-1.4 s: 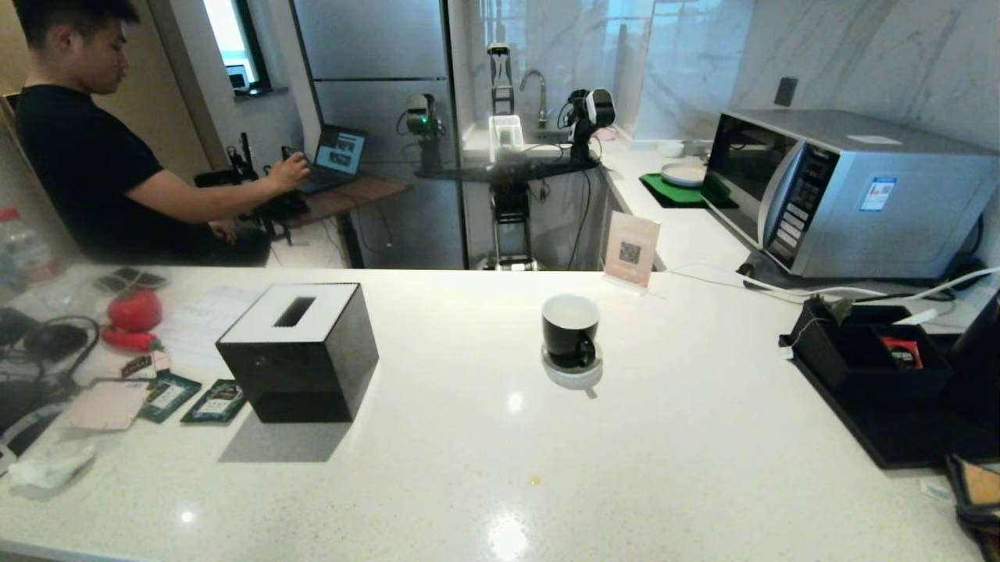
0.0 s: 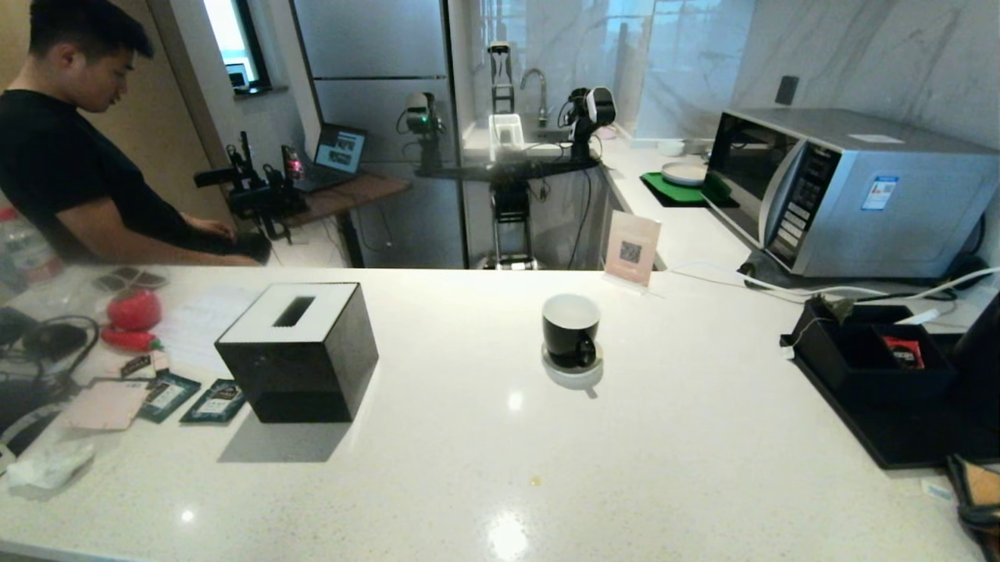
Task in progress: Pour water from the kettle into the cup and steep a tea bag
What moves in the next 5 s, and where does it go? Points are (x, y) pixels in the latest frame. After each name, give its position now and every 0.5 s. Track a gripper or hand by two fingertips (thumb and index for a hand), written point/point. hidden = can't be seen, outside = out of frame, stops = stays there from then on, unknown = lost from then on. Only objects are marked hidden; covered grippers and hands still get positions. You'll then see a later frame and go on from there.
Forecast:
human hand on the right: (250, 256)/(259, 262) (250, 229)/(261, 234) (250, 213)/(262, 218) (249, 215)/(261, 220) (262, 210)/(274, 217) (285, 178)/(298, 184) (294, 155)/(306, 160) (293, 154)/(304, 160) (295, 156)/(306, 161) (295, 155)/(306, 160) (292, 147)/(303, 153)
human hand on the left: (223, 225)/(234, 234) (206, 215)/(218, 222) (196, 209)/(209, 215) (199, 209)/(211, 215) (221, 169)/(232, 165) (238, 141)/(249, 132) (239, 142)/(250, 136) (239, 142)/(250, 135) (239, 140)/(250, 134) (232, 137)/(243, 129) (217, 145)/(227, 136)

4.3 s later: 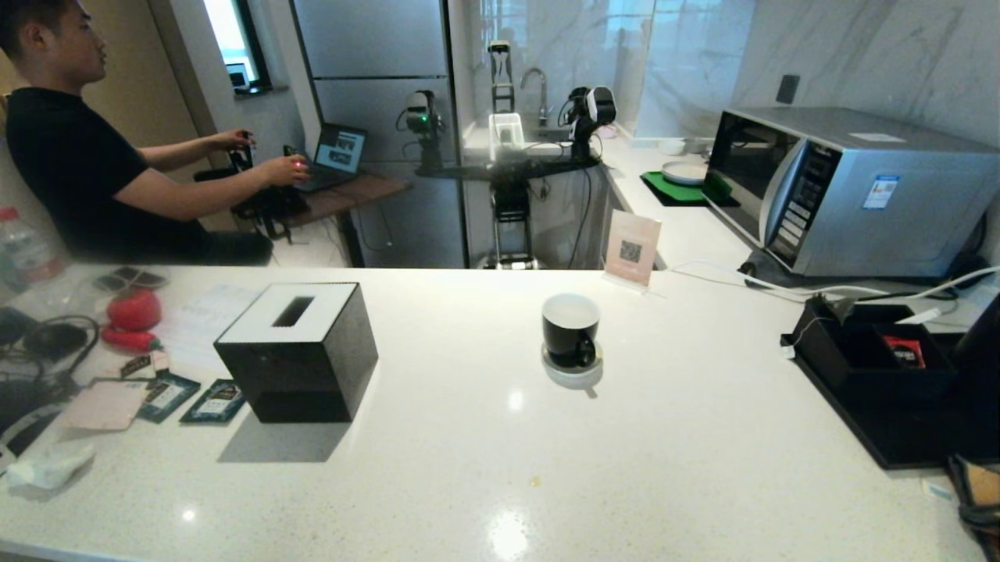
black electric kettle: (987, 356) (987, 356) (987, 356) (987, 356) (987, 356) (987, 356) (990, 349) (991, 299) (959, 238) (899, 211) (828, 218)
human hand on the right: (295, 156)/(306, 161) (294, 152)/(304, 158) (289, 137)/(300, 144) (292, 130)/(304, 135) (296, 124)/(307, 129) (299, 120)/(310, 124) (299, 109)/(311, 114) (304, 105)/(316, 109) (317, 103)/(330, 105) (330, 103)/(342, 102) (336, 103)/(347, 100)
human hand on the left: (239, 140)/(250, 134) (220, 132)/(229, 122) (212, 170)/(223, 165) (209, 201)/(220, 205) (209, 208)/(220, 215) (213, 199)/(225, 203) (246, 150)/(258, 146) (277, 135)/(289, 134) (292, 127)/(304, 128) (302, 115)/(313, 115) (307, 114)/(318, 114)
robot's right gripper: outside outside outside outside outside outside outside outside outside (941, 153)/(958, 154) (863, 161)/(880, 161)

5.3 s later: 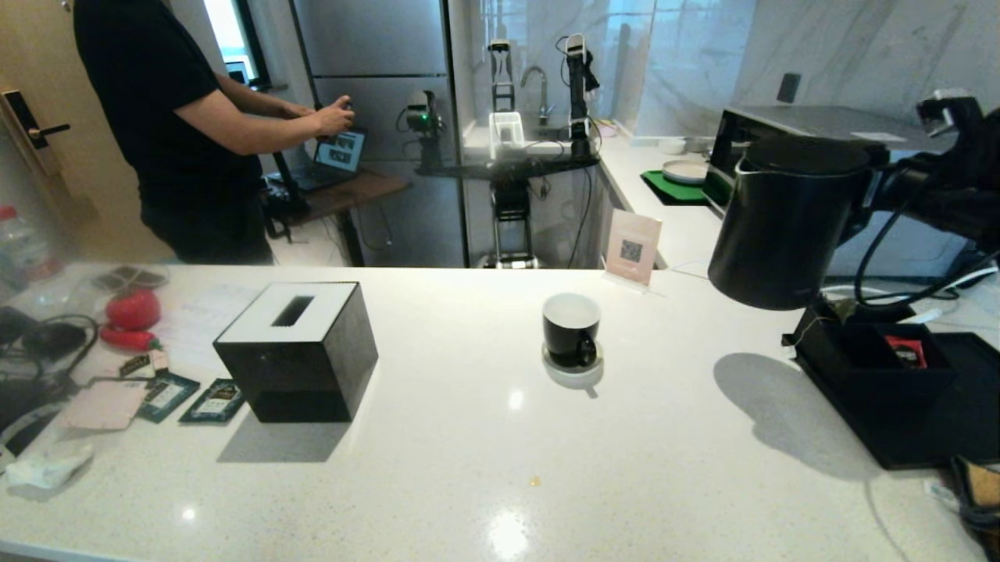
black electric kettle: (791, 222) (733, 223) (716, 231) (699, 239) (682, 247) (672, 254) (667, 258) (664, 261) stops
human hand on the right: (339, 103)/(350, 98) (344, 107)/(356, 104) (345, 111)/(358, 108) (349, 114)/(362, 112) (354, 118)/(368, 116) (360, 119)/(374, 117) (365, 121)/(379, 119) stops
human hand on the left: (309, 114)/(320, 114) (311, 115)/(322, 117) (312, 117)/(323, 118) (315, 120)/(326, 121) (319, 122)/(330, 124) (326, 123)/(336, 127) (331, 123)/(340, 128) stops
robot's right gripper: (833, 163)/(851, 161) (781, 168)/(799, 166) (764, 175)/(783, 171) (753, 182)/(772, 176) (725, 184)/(743, 178) (710, 189)/(728, 181) (698, 188)/(715, 178) (690, 189)/(706, 177) (683, 192)/(698, 179) (678, 192)/(692, 179) (674, 192)/(688, 179)

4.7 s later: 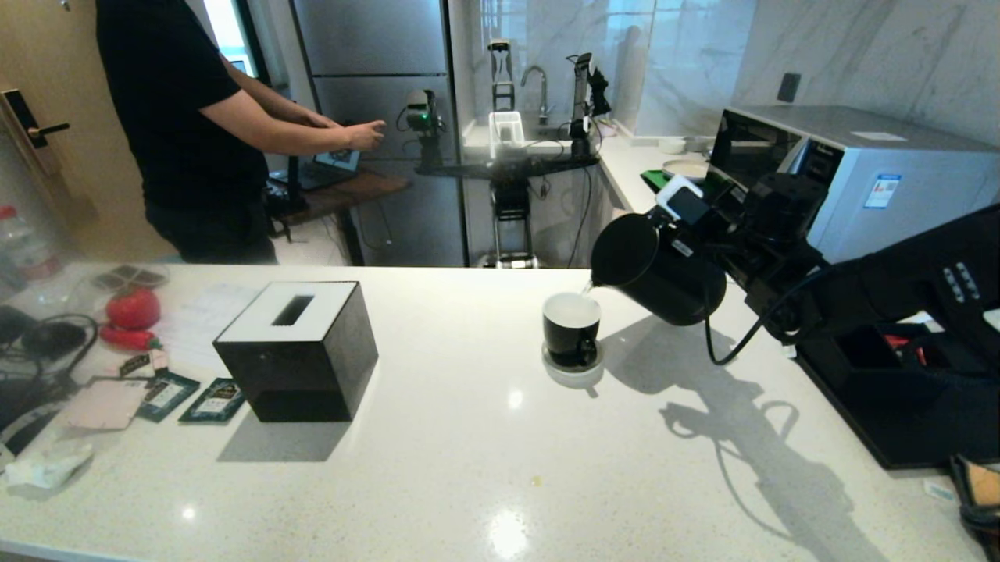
black electric kettle: (661, 267) (661, 265) (658, 264) (656, 261) (653, 261) (652, 259) (652, 257) (660, 242) (694, 229) (757, 198) (856, 173)
human hand on the right: (370, 125)/(384, 122) (370, 123)/(384, 122) (365, 119)/(379, 115) (358, 114)/(372, 108) (354, 113)/(366, 105) (359, 124)/(372, 118) (368, 133)/(379, 127) (374, 140)/(387, 135) stops
human hand on the left: (336, 125)/(345, 130) (336, 125)/(345, 130) (329, 121)/(340, 125) (308, 116)/(320, 116) outside outside outside outside (305, 142)/(314, 151) stops
robot's right gripper: (676, 192)/(690, 179) (673, 191)/(687, 177) (670, 189)/(683, 175) (668, 185)/(681, 171) (667, 185)/(679, 171) (668, 182)/(679, 169) (670, 182)/(681, 169) (689, 167)/(703, 156) (737, 160)/(754, 153) (822, 141)/(842, 137) (935, 109)/(959, 106)

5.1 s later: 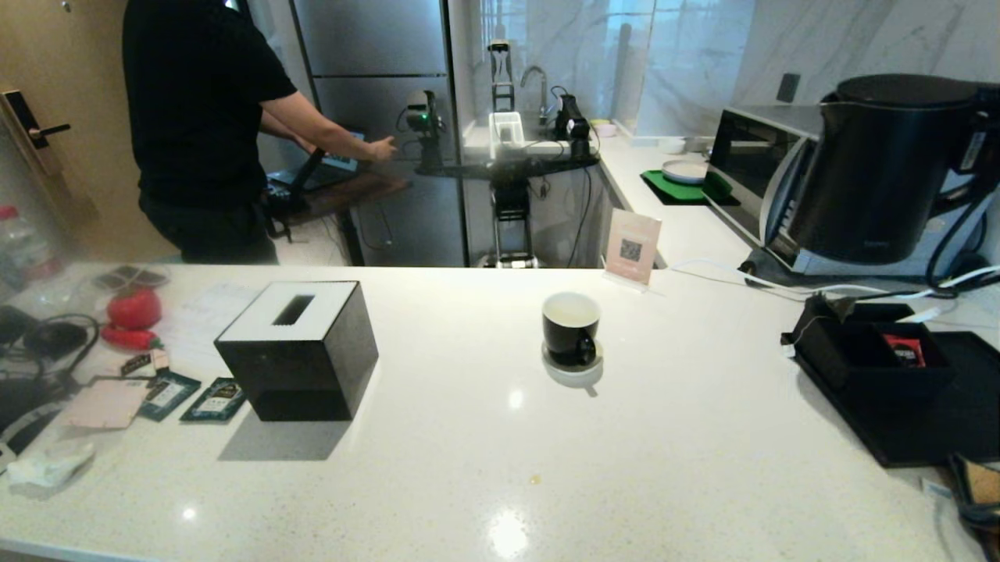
black electric kettle: (884, 167) (971, 186) (996, 268) (998, 313) (992, 351) (990, 356) (989, 356) (987, 355) (986, 352) stops
human hand on the right: (380, 142)/(392, 137) (371, 127)/(383, 121) (358, 113)/(370, 106) (357, 104)/(371, 98) (366, 111)/(380, 108) (372, 118)/(386, 114) (373, 118)/(387, 115) (366, 114)/(380, 109) (357, 113)/(370, 107) (361, 128)/(372, 123) (367, 140)/(378, 135)
human hand on the left: (303, 140)/(312, 150) (288, 136)/(298, 144) (280, 136)/(289, 142) outside outside outside outside outside (283, 139)/(292, 146) (287, 140)/(296, 148) (296, 143)/(304, 153)
robot's right gripper: (972, 107)/(997, 105) outside outside outside outside outside outside outside outside outside outside

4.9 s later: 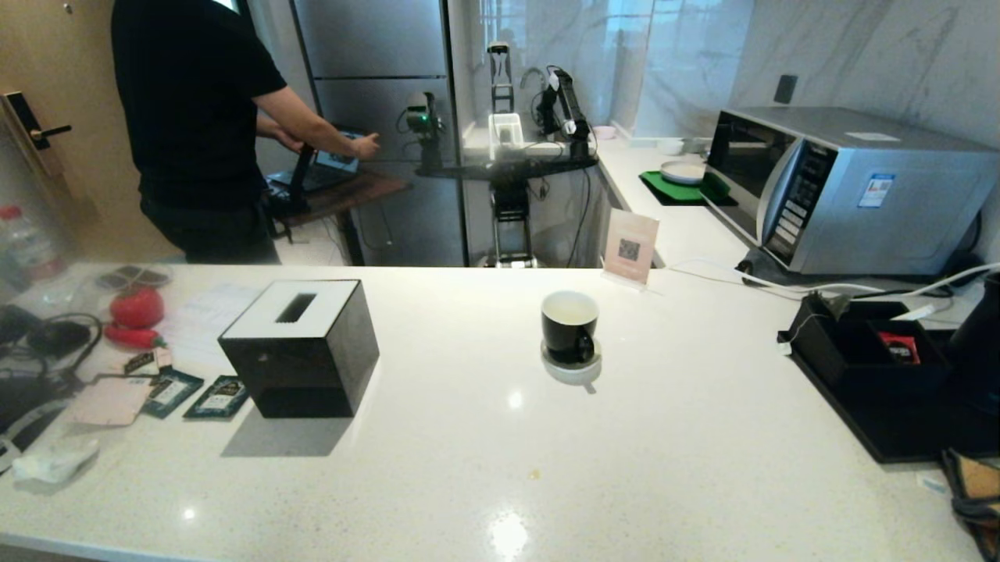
human hand on the right: (366, 139)/(377, 134) (370, 142)/(381, 137) (370, 140)/(383, 134) (355, 127)/(368, 120) (340, 113)/(353, 105) (328, 101)/(341, 94) (329, 101)/(342, 95) (335, 104)/(349, 98) (346, 115)/(360, 112) (352, 122)/(366, 120) (355, 128)/(369, 128)
human hand on the left: (294, 142)/(302, 151) (302, 147)/(309, 156) (302, 147)/(309, 156) (285, 143)/(294, 151) (268, 140)/(278, 146) (255, 137)/(266, 142) outside outside outside outside outside
robot's right gripper: outside outside outside outside outside (911, 298)/(912, 298) (899, 254)/(901, 254) (870, 249)/(871, 249) (838, 265)/(866, 265) (827, 282)/(880, 284) (821, 289)/(884, 291)

